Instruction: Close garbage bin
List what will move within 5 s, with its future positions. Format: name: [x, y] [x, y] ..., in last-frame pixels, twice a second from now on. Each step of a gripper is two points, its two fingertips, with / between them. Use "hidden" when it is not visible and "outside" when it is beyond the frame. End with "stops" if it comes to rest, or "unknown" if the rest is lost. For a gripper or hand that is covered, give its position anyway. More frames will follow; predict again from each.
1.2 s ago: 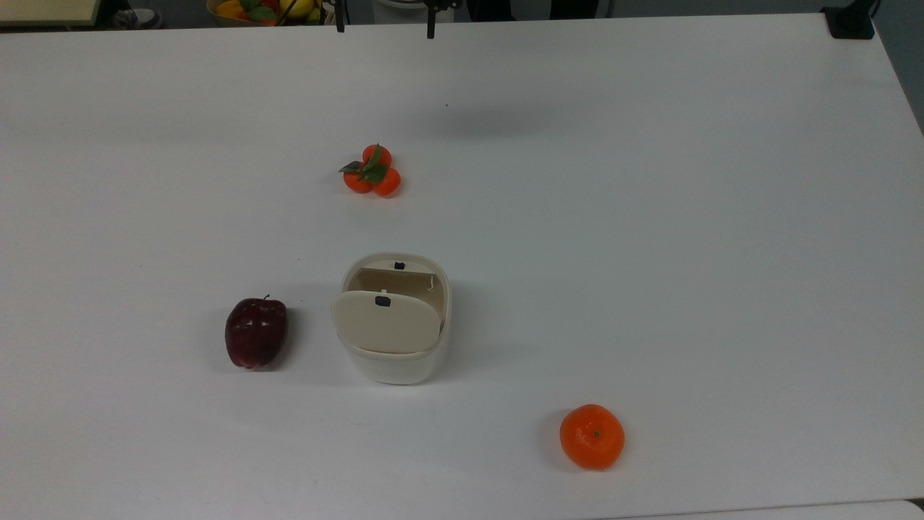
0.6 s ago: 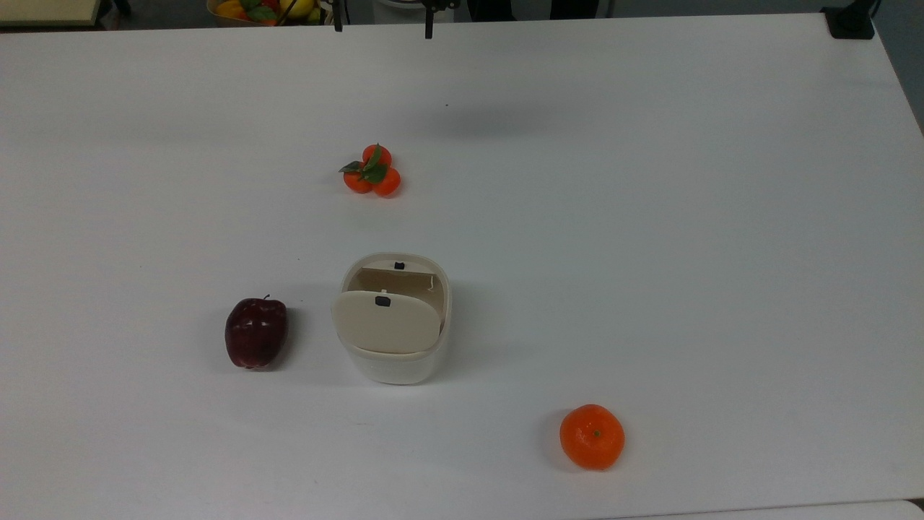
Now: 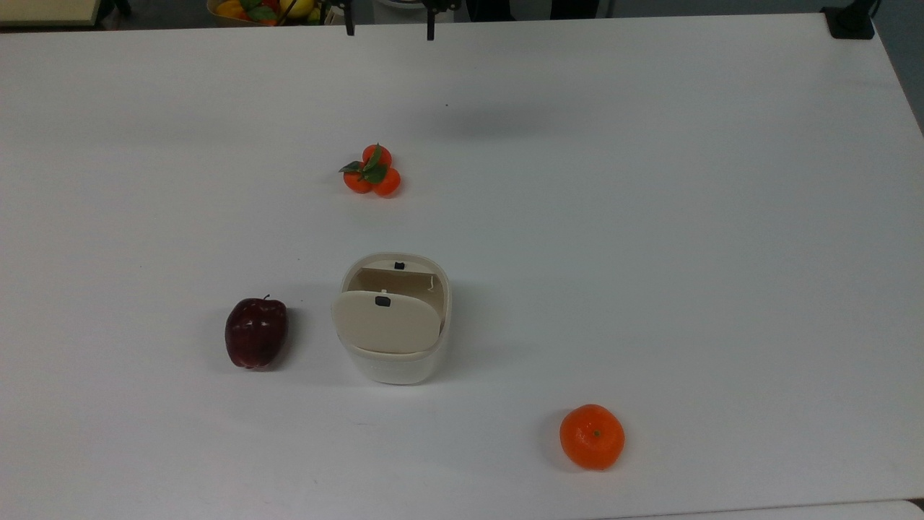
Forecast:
cream garbage bin lid: [387, 322] [387, 322] [387, 322] [387, 322] [387, 322] [387, 322] [387, 321] [389, 313] [392, 303] stops
gripper: [355, 30]/[428, 34] [392, 45]/[394, 45] [384, 84]/[385, 84] [364, 192]/[365, 192] [351, 259]/[351, 259] [353, 300]/[354, 300] [360, 306]/[361, 306] [366, 301]/[366, 301] [389, 273]/[390, 273] [398, 279]/[399, 279] [397, 282]/[398, 282]

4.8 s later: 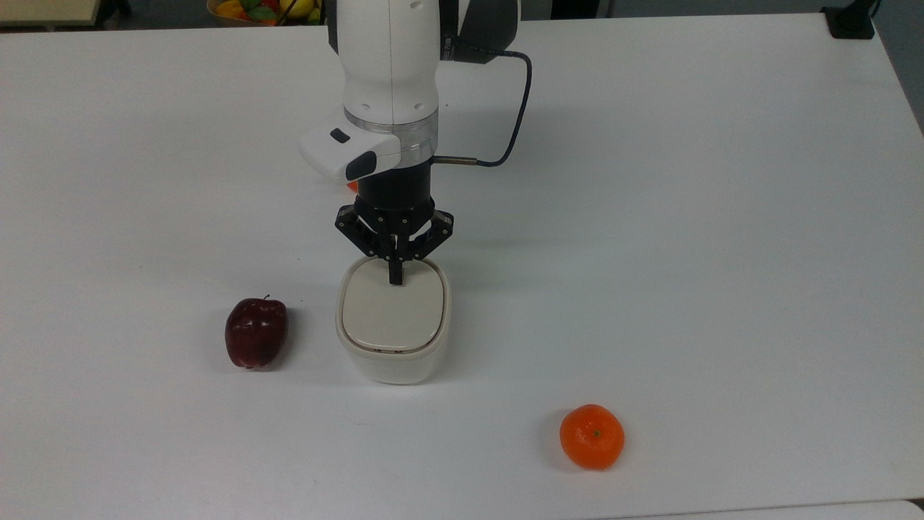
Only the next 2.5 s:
gripper: [397, 281]/[397, 281] [397, 282]/[398, 282] [397, 282]/[397, 282] [389, 212]/[389, 212] [401, 82]/[402, 82] [376, 37]/[405, 40]

